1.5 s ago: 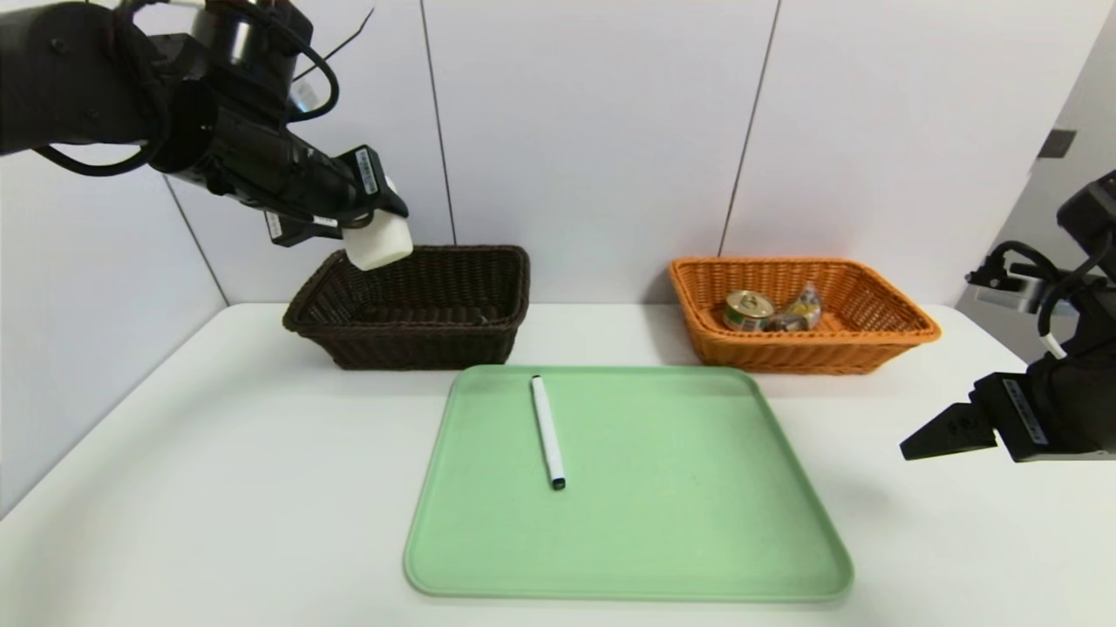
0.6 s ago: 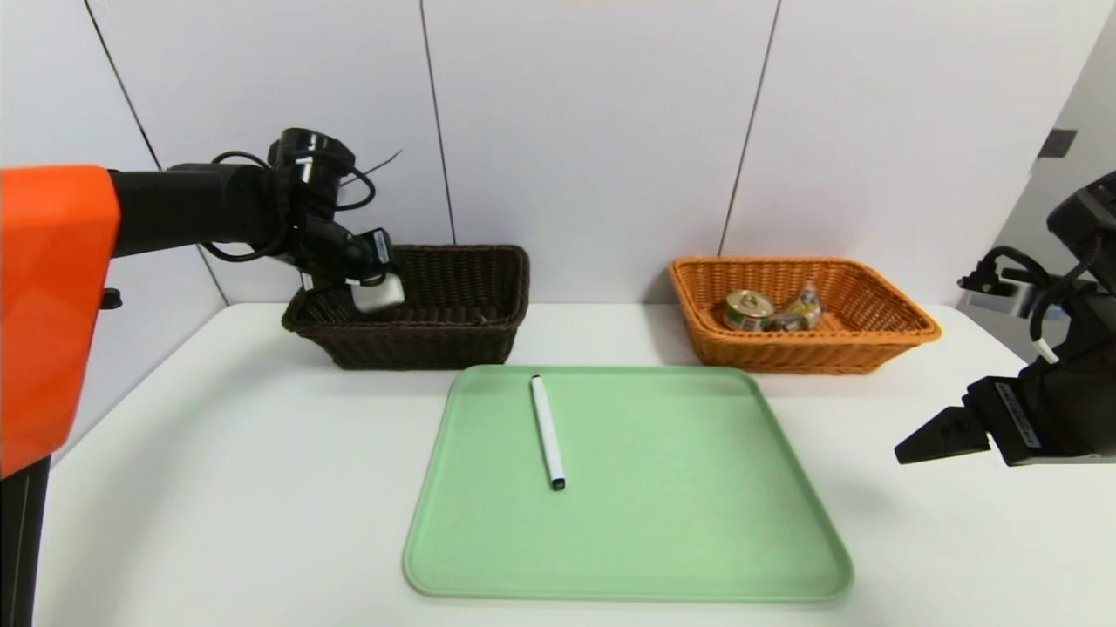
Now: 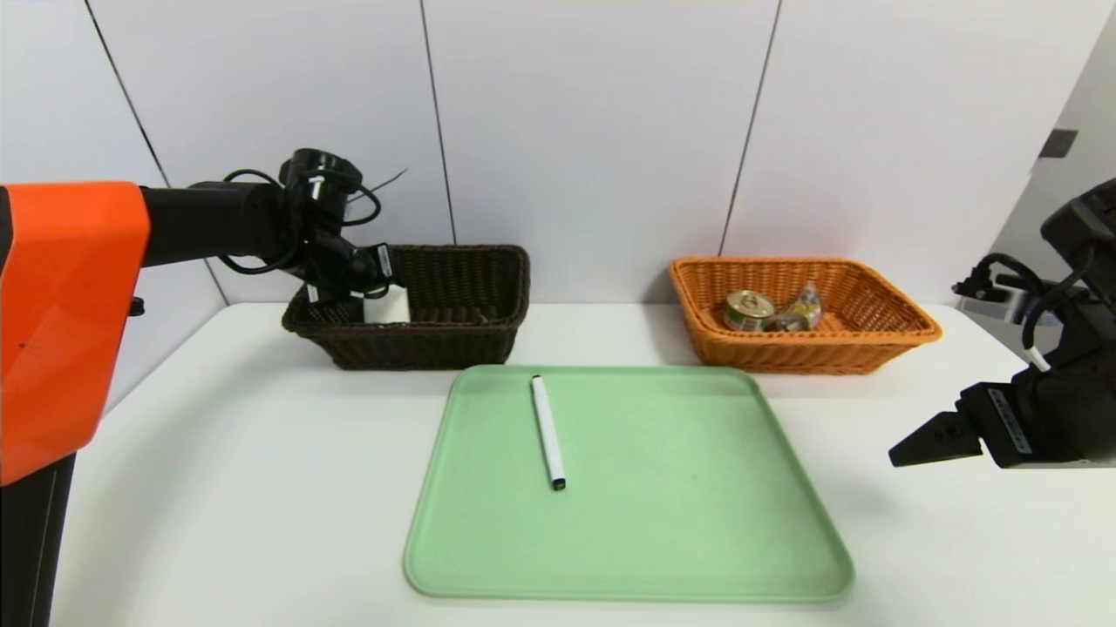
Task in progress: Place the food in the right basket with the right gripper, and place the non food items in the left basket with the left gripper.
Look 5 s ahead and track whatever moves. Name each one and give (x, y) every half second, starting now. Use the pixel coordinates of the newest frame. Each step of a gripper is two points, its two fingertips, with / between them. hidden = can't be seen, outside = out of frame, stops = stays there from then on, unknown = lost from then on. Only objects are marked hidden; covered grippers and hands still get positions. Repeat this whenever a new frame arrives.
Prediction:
robot's left gripper: (360, 297)/(403, 283) (349, 282)/(406, 262) (413, 257)/(497, 233) (479, 376)/(575, 356) (498, 405)/(584, 394) (504, 420)/(588, 413) (507, 426)/(590, 419) (507, 431)/(590, 424) (508, 431)/(590, 425) (512, 432)/(587, 426) (542, 434)/(560, 433)
robot's right gripper: (910, 465)/(1014, 465) (915, 469)/(1020, 468) (913, 474)/(1018, 472) (923, 493)/(1029, 491) (912, 500)/(1016, 494) (889, 493)/(988, 485) (888, 489)/(987, 482) (889, 491)/(989, 483) (889, 490)/(989, 483) (891, 490)/(991, 482) (898, 489)/(998, 480)

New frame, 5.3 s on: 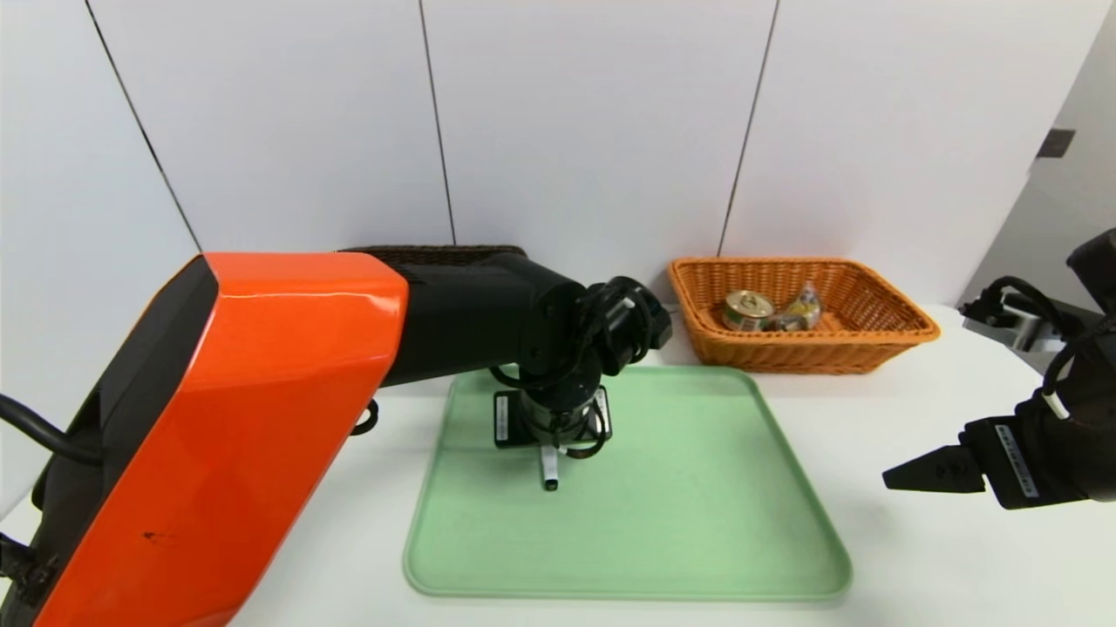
white marker pen: (548, 432) (498, 364) (449, 295) (403, 235) (412, 277) (441, 310) (453, 317) stops
robot's left gripper: (547, 434)/(554, 433) (595, 354)/(603, 353) (471, 185)/(478, 182) (404, 232)/(410, 229) (410, 275)/(415, 272) (399, 287)/(430, 273) (333, 198)/(399, 184) (122, 148)/(245, 145) outside outside outside
robot's right gripper: (902, 488)/(1001, 476) (905, 491)/(1004, 479) (905, 489)/(1004, 478) (903, 487)/(1002, 476) (903, 485)/(1002, 475) (899, 485)/(998, 474) (906, 366)/(1010, 362) (1004, 194)/outside outside outside outside

